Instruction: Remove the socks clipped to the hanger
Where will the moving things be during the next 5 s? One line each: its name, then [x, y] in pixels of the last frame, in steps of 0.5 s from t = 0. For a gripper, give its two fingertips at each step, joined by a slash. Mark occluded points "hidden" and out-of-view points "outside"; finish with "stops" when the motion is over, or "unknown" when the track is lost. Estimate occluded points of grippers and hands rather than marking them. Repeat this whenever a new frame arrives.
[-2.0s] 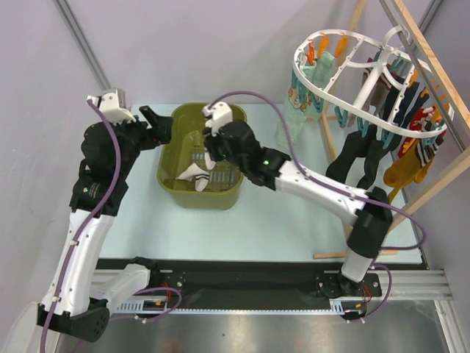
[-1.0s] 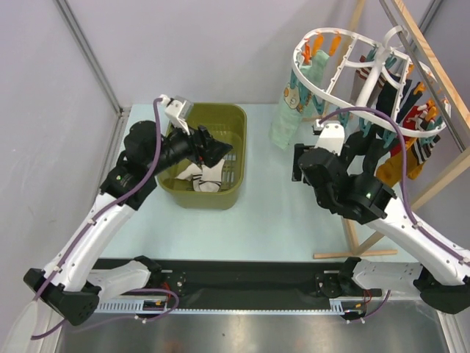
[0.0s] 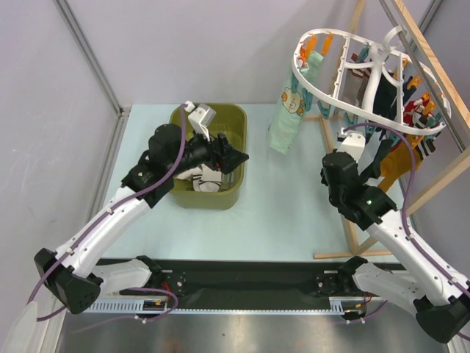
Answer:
black sock: [354, 156] [343, 158] [335, 160] [335, 160] [331, 160] [329, 155] [328, 153] [333, 152] [332, 152] [330, 152] [328, 153]
black sock: [375, 162] [383, 158] [390, 155] [392, 156] [386, 152] hidden [366, 164] [361, 163] [362, 163] [363, 163] hidden
robot's left gripper: [232, 146]/[248, 155] [264, 165]/[277, 178] [287, 161]/[300, 178] [300, 161]/[310, 179] [308, 169]/[308, 169] [307, 166]/[307, 166] [307, 166]/[307, 166] [306, 166]/[306, 166] [306, 166]/[306, 166] [302, 168]/[302, 168] [303, 174]/[303, 174]
robot's right gripper: [335, 166]/[335, 166] [318, 163]/[318, 163] [313, 166]/[313, 166] [313, 168]/[313, 168] [310, 167]/[326, 169] [326, 154]/[350, 162] [338, 139]/[363, 149] [349, 132]/[370, 141] [346, 123]/[367, 130] [343, 121]/[366, 127] [343, 121]/[364, 125]

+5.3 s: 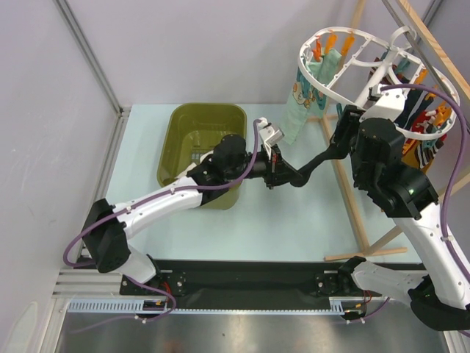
black sock: [327, 154] [327, 156] [326, 155] [325, 154] [325, 156] [324, 158] [324, 157] [305, 178] [287, 160] [236, 155] [210, 168]
black sock: hidden [361, 164] [362, 162] [359, 163] [357, 164] [359, 163] [362, 163] [358, 161] [361, 162] [361, 160] [368, 157]
robot's left gripper: [301, 176]/[301, 176] [300, 179]/[300, 179] [299, 181]/[299, 181] [299, 180]/[299, 180] [295, 182]/[295, 182] [295, 182]/[295, 182] [295, 182]/[295, 182] [296, 181]/[296, 181] [286, 167]/[286, 167] [218, 129]/[219, 129] [211, 145]/[227, 145]
robot's right gripper: [342, 121]/[363, 125] [343, 120]/[364, 124] [343, 119]/[355, 120] [345, 119]/[353, 120] [346, 119]/[354, 120] [339, 118]/[355, 121] [340, 116]/[359, 119] [351, 113]/[355, 114] [346, 114]/[352, 115] [319, 136]/[351, 137] [326, 168]/[357, 170]

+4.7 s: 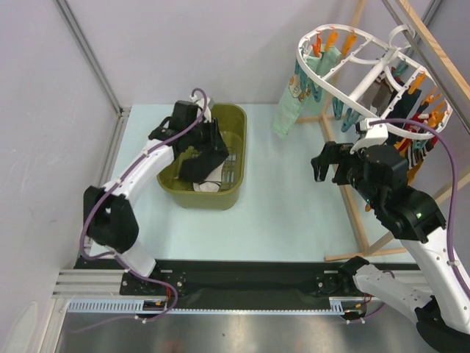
black sock: [203, 162] [211, 169] [211, 169] [211, 169] [211, 169] hidden [211, 169] stops
black sock: [360, 157] [371, 157] [371, 155] [370, 158] [368, 161] [357, 162] [347, 163] [339, 163] [333, 161] [336, 162] [340, 163]
robot's left gripper: [218, 146]/[225, 146] [224, 130]/[242, 133] [243, 130]/[259, 137] [247, 138]/[262, 146] [273, 148]/[286, 159] [307, 157]/[318, 171] [331, 175]/[339, 190] [331, 179]/[331, 179] [330, 178]/[330, 178] [335, 186]/[335, 186] [335, 183]/[335, 183]
robot's right gripper: [315, 159]/[345, 158] [332, 171]/[364, 175] [342, 167]/[376, 172] [346, 175]/[361, 176] [342, 170]/[342, 170] [339, 169]/[339, 169] [339, 170]/[339, 170] [340, 160]/[361, 164] [350, 138]/[372, 146] [330, 178]/[354, 177] [322, 199]/[349, 194]

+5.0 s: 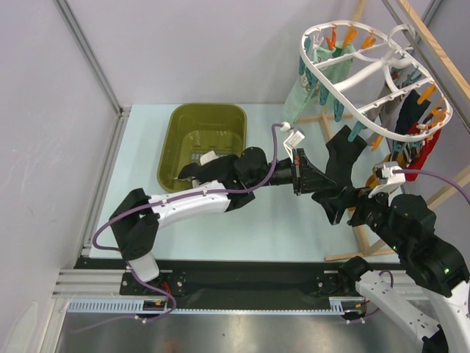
black sock: [341, 163] [341, 166] [342, 169] [342, 168] [343, 166] [336, 161] [329, 162] [322, 166] [321, 167] [320, 167] [321, 170]
robot's left gripper: [336, 183]/[336, 183] [337, 185]/[337, 185] [327, 153]/[338, 163] [313, 155]/[328, 167] [317, 179]/[325, 189] [316, 184]/[316, 184] [311, 187]/[311, 187] [308, 192]/[308, 192] [307, 195]/[307, 195] [306, 197]/[306, 197] [304, 201]/[304, 201]
robot's right gripper: [322, 199]/[348, 194] [333, 200]/[334, 200] [329, 199]/[329, 199] [327, 195]/[327, 195] [326, 194]/[326, 194] [322, 186]/[342, 188] [331, 156]/[358, 161] [328, 140]/[353, 145] [329, 134]/[350, 139] [332, 130]/[353, 135] [326, 134]/[350, 140]

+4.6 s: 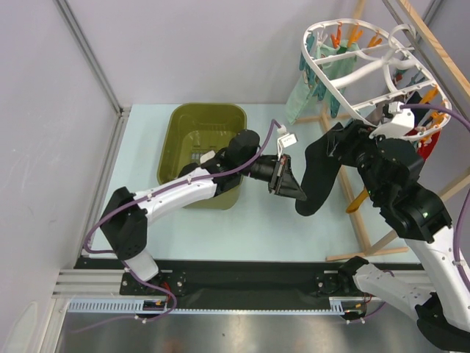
robot's right gripper: [332, 131]/[353, 136] [326, 132]/[351, 139] [327, 124]/[353, 133] [339, 120]/[349, 124] [339, 120]/[353, 125] [345, 120]/[350, 122] [336, 115]/[358, 126] [343, 114]/[356, 122] [348, 117]/[355, 122] [351, 117]/[356, 120] [350, 114]/[362, 122]

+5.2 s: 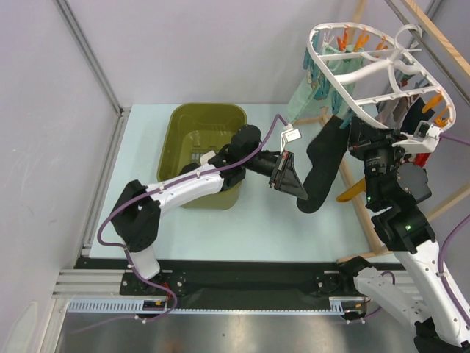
robot's left gripper: [307, 196]/[307, 196] [307, 197]/[307, 197] [307, 194]/[307, 194] [303, 188]/[303, 188] [301, 187]/[301, 187] [301, 188]/[301, 188] [300, 189]/[300, 189] [300, 189]/[300, 189] [300, 189]/[300, 189] [299, 186]/[299, 186] [296, 183]/[296, 183]
robot's right gripper: [355, 116]/[357, 118] [353, 117]/[358, 121] [351, 126]/[362, 134] [353, 127]/[368, 137] [353, 128]/[369, 138] [345, 122]/[361, 132] [347, 115]/[361, 124] [356, 115]/[361, 117] [352, 109]/[366, 118] stops

